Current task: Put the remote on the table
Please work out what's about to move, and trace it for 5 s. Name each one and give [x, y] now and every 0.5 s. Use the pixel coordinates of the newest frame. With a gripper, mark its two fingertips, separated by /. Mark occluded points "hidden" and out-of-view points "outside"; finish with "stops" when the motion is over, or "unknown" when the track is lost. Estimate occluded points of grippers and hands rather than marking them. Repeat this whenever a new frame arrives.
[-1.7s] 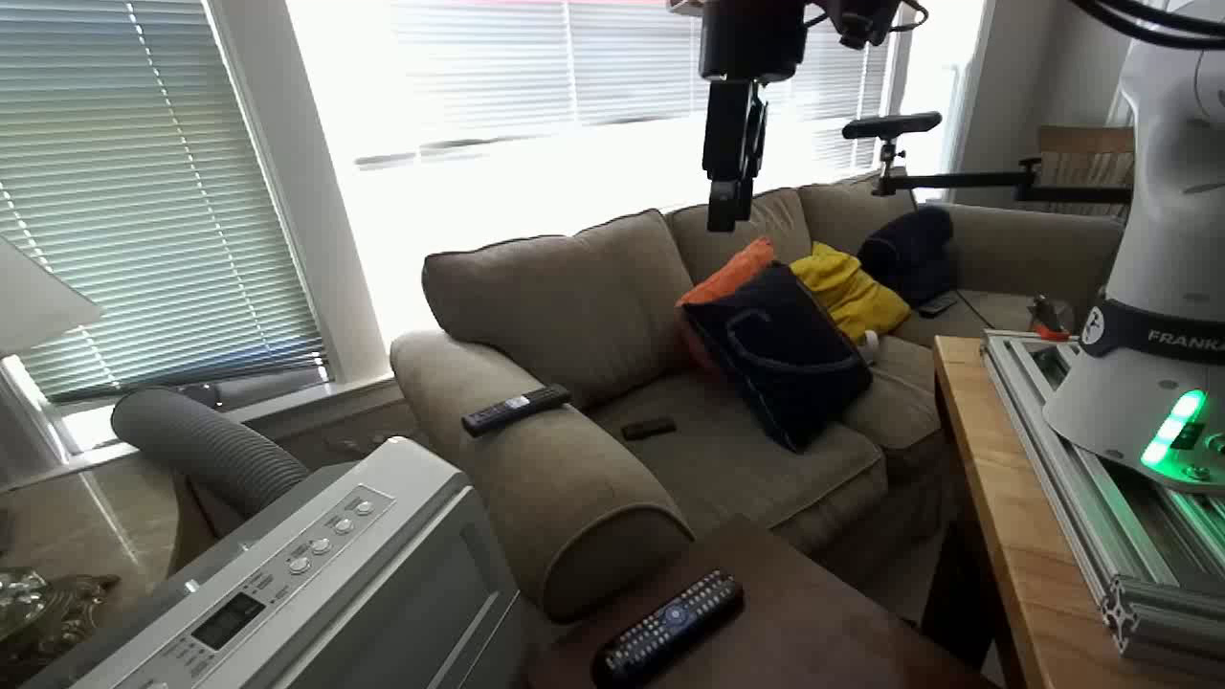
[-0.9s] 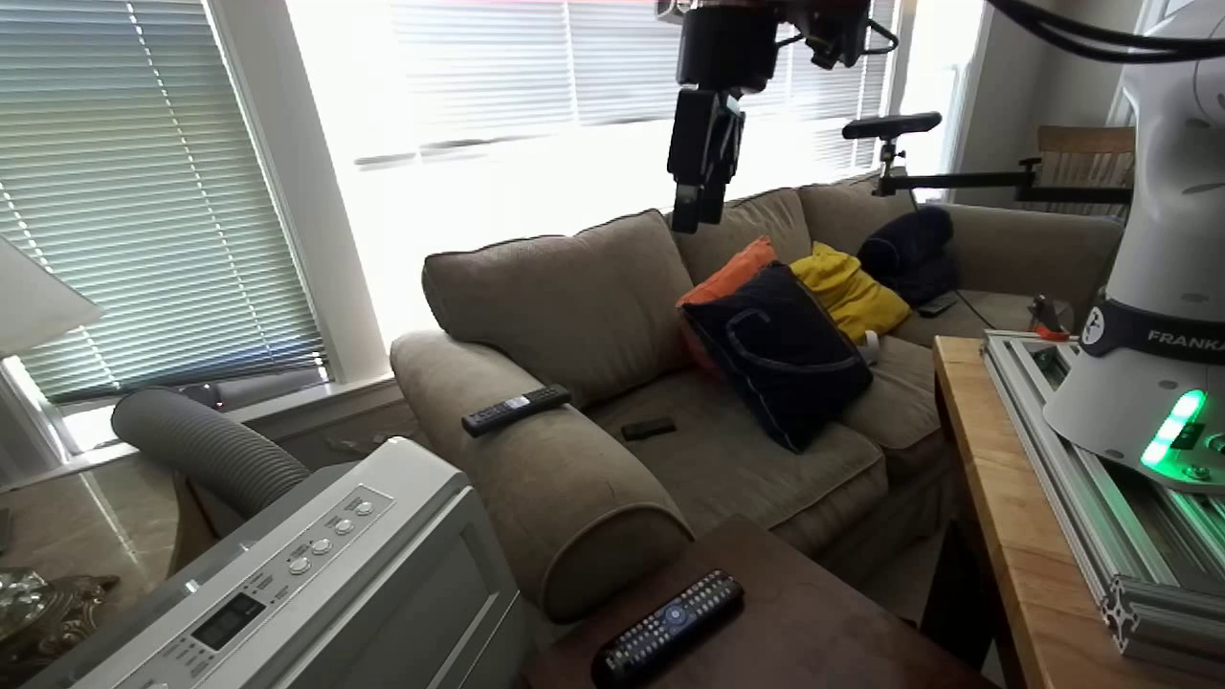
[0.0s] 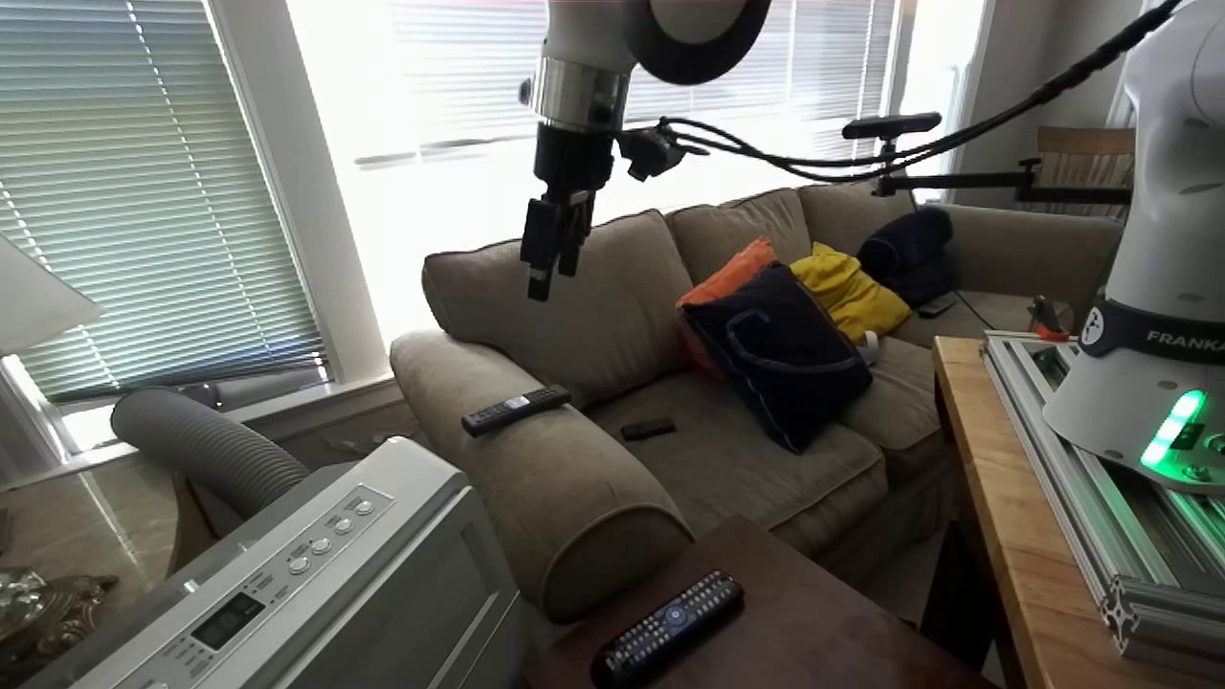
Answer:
gripper: [565, 275]/[538, 298] [543, 271]/[515, 299] [533, 276]/[508, 305] [520, 298]/[514, 329] [536, 325]/[536, 354] [528, 333]/[531, 363] [534, 357]/[546, 384] [527, 375]/[543, 400] [521, 390]/[536, 412] stops

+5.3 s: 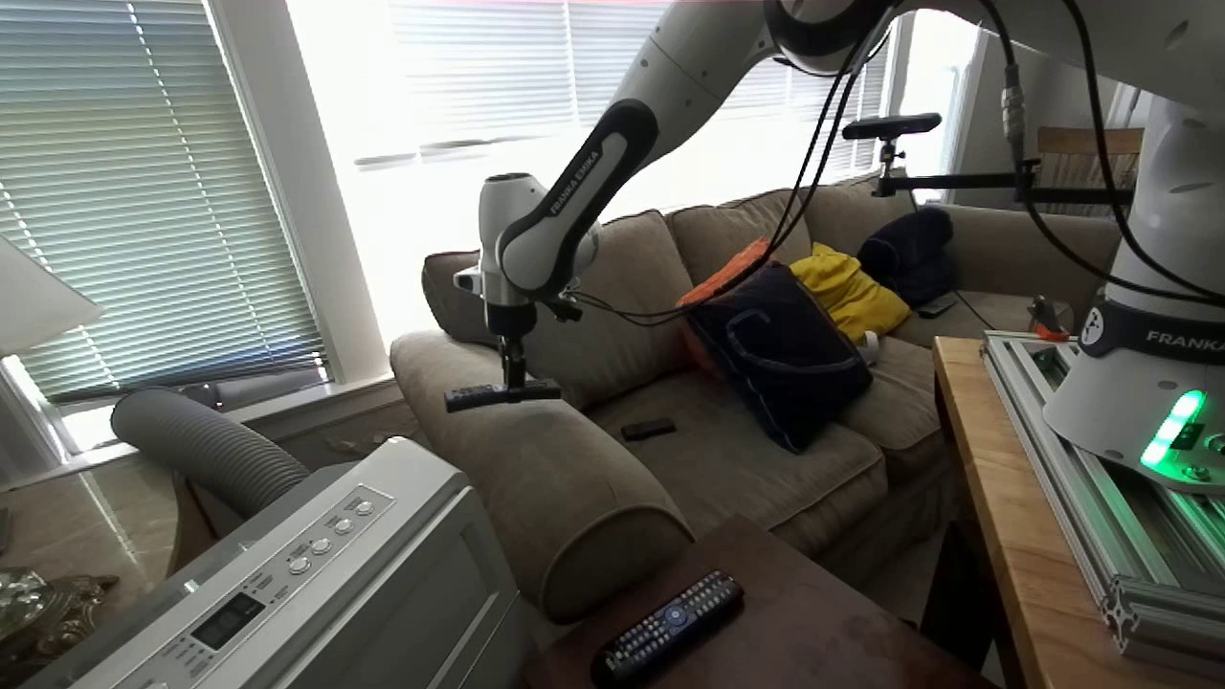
black remote with silver pad: [503, 394] [527, 368] [586, 371] [617, 373] [632, 384] [654, 432] [691, 493] [725, 553] [751, 597] [749, 595] [753, 622]
gripper: [513, 384]/[516, 400] [534, 358]/[536, 373] [594, 361]/[599, 376] [630, 365]/[639, 380] [634, 366]/[644, 381] [651, 418]/[671, 435] [689, 466]/[720, 484] [726, 522]/[762, 545] [755, 569]/[793, 596] [747, 561]/[781, 590] [758, 594]/[788, 632]

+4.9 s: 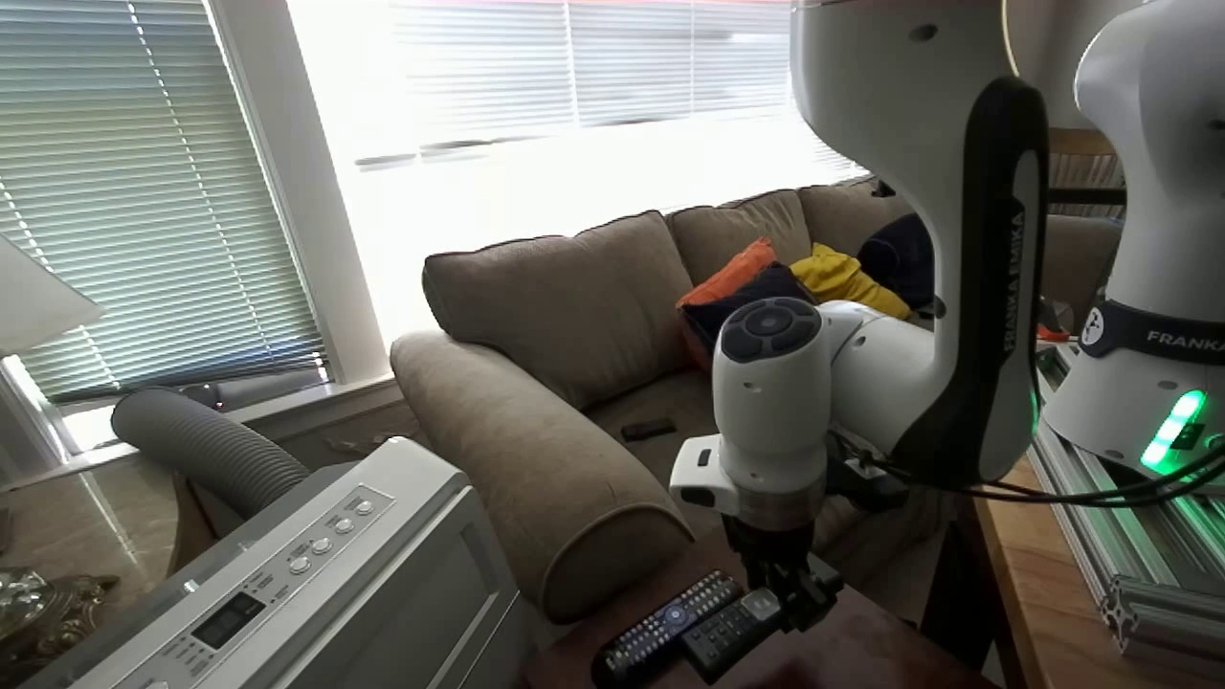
black remote with silver pad: [756, 616] [734, 659] [716, 670] [698, 679] stops
gripper: [755, 585]/[786, 622] [740, 627]/[771, 668] [703, 637]/[731, 679] [696, 649]/outside [695, 649]/outside [697, 648]/outside [694, 636]/outside [710, 643]/outside [671, 534]/[708, 597] [646, 402]/[657, 443] [671, 286]/[669, 305]

